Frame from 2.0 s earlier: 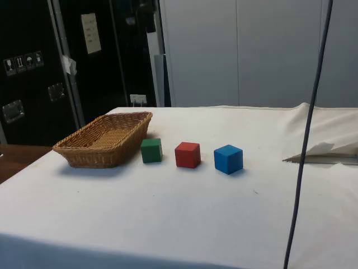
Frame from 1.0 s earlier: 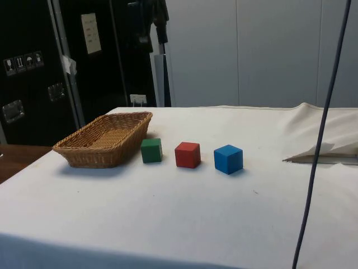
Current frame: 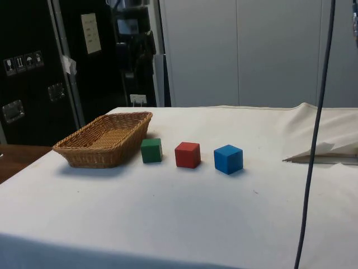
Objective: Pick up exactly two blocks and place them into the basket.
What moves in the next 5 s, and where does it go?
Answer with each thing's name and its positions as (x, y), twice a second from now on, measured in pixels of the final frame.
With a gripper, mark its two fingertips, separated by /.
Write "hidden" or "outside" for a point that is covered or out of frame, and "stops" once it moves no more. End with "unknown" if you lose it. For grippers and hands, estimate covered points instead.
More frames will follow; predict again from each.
green cube: (152, 150) (152, 150) (152, 150) (152, 150) (152, 150) (152, 150) (152, 150) (141, 134) (129, 120) (109, 120) (101, 123)
black robot gripper: (131, 87)/(149, 75) (137, 104)/(151, 91) (143, 122)/(154, 108) (144, 142)/(153, 126) (145, 154)/(153, 139) (145, 157)/(153, 144) (145, 157)/(153, 147) (134, 141)/(142, 132) (121, 127)/(131, 118) (101, 126)/(112, 117) (93, 128)/(105, 120)

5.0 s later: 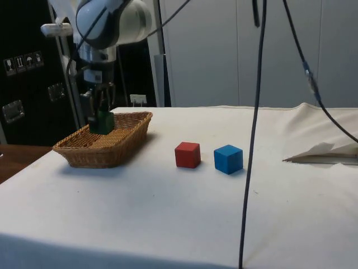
green cube: (101, 123) (105, 134) (106, 139) (102, 131) (97, 122) (98, 123) (102, 138) (102, 142) stops
black robot gripper: (93, 128)/(105, 120) (97, 140)/(109, 131) (98, 145)/(110, 136) (94, 137)/(105, 128) (89, 127)/(101, 119) (90, 129)/(101, 120) (93, 144)/(106, 134) (92, 145)/(107, 134) (89, 136)/(105, 126) (86, 126)/(104, 117) (95, 115)/(112, 106)

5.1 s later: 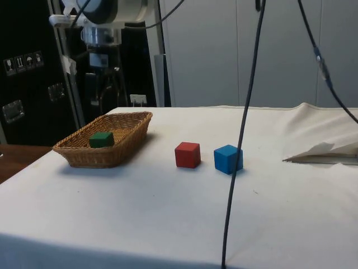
black robot gripper: (96, 113)/(114, 104) (110, 106)/(126, 97) (123, 99)/(139, 90) (139, 99)/(153, 92) (158, 115)/(170, 106) (174, 132)/(185, 121) (181, 142)/(192, 130) (183, 147)/(195, 137) (183, 148)/(195, 137) (182, 151)/(195, 137) (184, 157)/(194, 144)

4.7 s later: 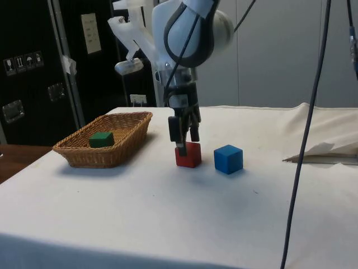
red cube: (189, 154) (188, 154) (184, 152) (180, 136) (173, 116) (155, 96) (137, 78) (122, 69) (112, 75) (106, 84) (108, 102)
black robot gripper: (183, 155)/(195, 141) (185, 158)/(193, 146) (184, 155)/(191, 143) (180, 138)/(187, 128) (173, 118)/(181, 109) (154, 97)/(163, 89) (135, 79)/(144, 71) (120, 70)/(129, 63) (110, 76)/(119, 69) (103, 86)/(112, 79) (105, 105)/(114, 96)

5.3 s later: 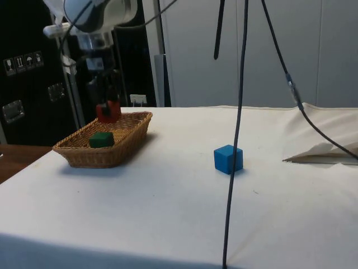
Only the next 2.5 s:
red cube: (109, 112) (116, 126) (121, 131) stops
black robot gripper: (106, 115)/(115, 106) (112, 131)/(122, 119) (112, 131)/(128, 118) (111, 122)/(127, 110) (110, 105)/(126, 95) (111, 98)/(128, 87)

